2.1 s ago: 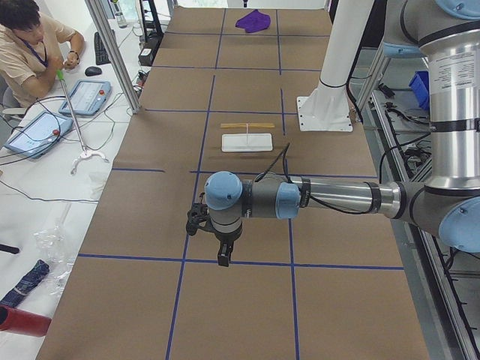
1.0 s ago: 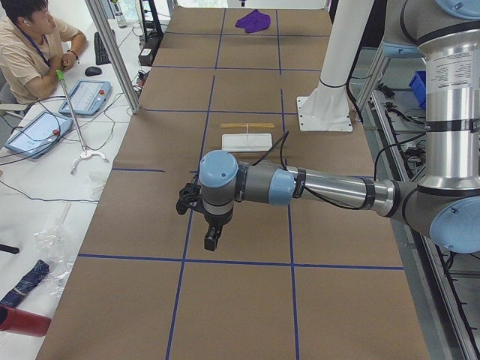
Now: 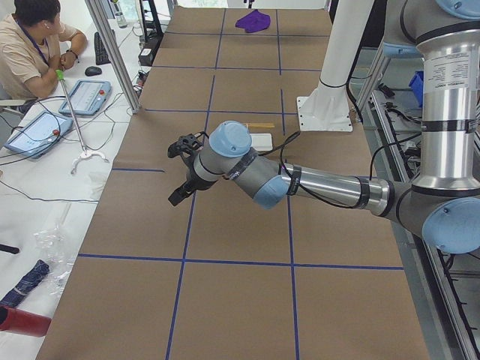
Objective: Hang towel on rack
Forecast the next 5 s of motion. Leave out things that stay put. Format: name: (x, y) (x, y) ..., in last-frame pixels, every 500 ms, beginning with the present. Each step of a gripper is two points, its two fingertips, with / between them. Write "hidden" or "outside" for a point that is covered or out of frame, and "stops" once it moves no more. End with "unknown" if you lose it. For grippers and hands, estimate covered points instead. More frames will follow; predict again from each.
purple towel: (253, 22) (253, 22) (253, 22) (253, 22) (253, 22) (253, 22) (253, 23) (245, 29) (235, 36) hidden hidden
robot's left gripper: (175, 201)/(196, 185) (173, 198)/(195, 183) (173, 196)/(195, 182) (173, 196)/(195, 181) (173, 196)/(195, 181) (173, 195)/(196, 181) (177, 192)/(199, 178) (180, 180)/(203, 166) (193, 154)/(209, 137) (209, 114)/(215, 94) (224, 88)/(222, 73)
robot's right gripper: (251, 10)/(246, 5) (256, 19)/(251, 13) (252, 26)/(247, 21) (251, 28)/(246, 24) (252, 30)/(247, 26) (250, 29)/(249, 29) (248, 25)/(248, 24) (239, 16)/(239, 16) (234, 18)/(233, 18) (229, 29)/(229, 29) (231, 41)/(231, 41)

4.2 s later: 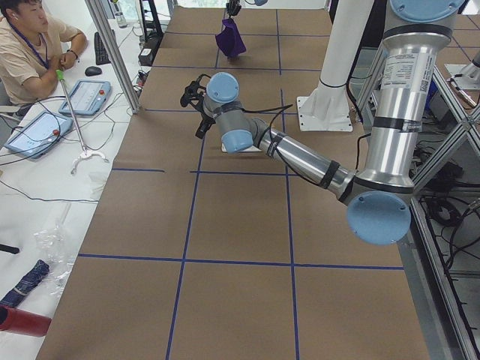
purple towel: (230, 40) hidden hidden hidden (240, 80) (240, 80) (240, 82) (240, 86) (241, 89) (242, 94) (245, 107)
robot's left gripper: (201, 134)/(213, 115) (218, 97)/(219, 80) (226, 83)/(223, 69) (232, 81)/(228, 69) (236, 82)/(233, 70) (238, 84)/(235, 73) (239, 84)/(236, 73) (238, 78)/(238, 77) (238, 78)/(238, 78) (239, 83)/(239, 83) (241, 100)/(241, 100)
robot's right gripper: (230, 24)/(230, 24) (229, 35)/(229, 35) (234, 47)/(233, 47) (239, 56)/(238, 56) (240, 58)/(239, 58) (239, 58)/(239, 57) (237, 57)/(237, 57) (237, 57)/(236, 56) (238, 58)/(236, 57) (243, 63)/(233, 60) (237, 57)/(229, 50)

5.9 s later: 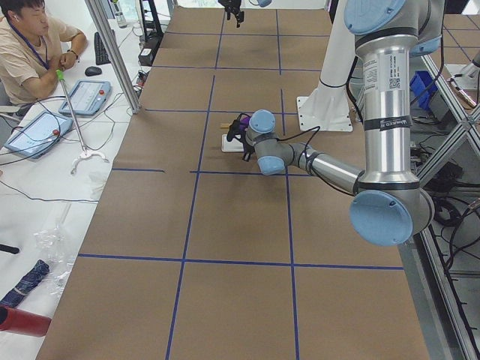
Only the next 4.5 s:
robot's left gripper: (248, 153)/(248, 153) (240, 166)/(245, 157) (215, 201)/(228, 185) (205, 236)/(215, 215) (220, 264)/(228, 238) (223, 271)/(230, 245) (222, 263)/(227, 236) (220, 258)/(226, 232) stops
robot's right gripper: (238, 28)/(229, 21) (243, 20)/(236, 13) (248, 12)/(245, 5) (248, 9)/(247, 3) stops

